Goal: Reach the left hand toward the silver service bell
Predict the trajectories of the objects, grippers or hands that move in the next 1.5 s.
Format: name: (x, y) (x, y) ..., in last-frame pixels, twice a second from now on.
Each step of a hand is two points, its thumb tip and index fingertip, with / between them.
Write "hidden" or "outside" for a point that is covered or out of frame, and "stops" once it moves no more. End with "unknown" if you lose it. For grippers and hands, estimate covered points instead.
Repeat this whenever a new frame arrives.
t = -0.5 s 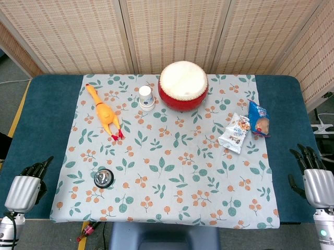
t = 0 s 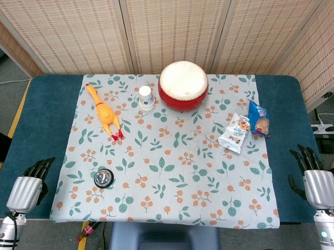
left hand: (44, 183)/(55, 158) (81, 181)/(94, 159) (102, 184)/(116, 165) (106, 185)/(119, 167)

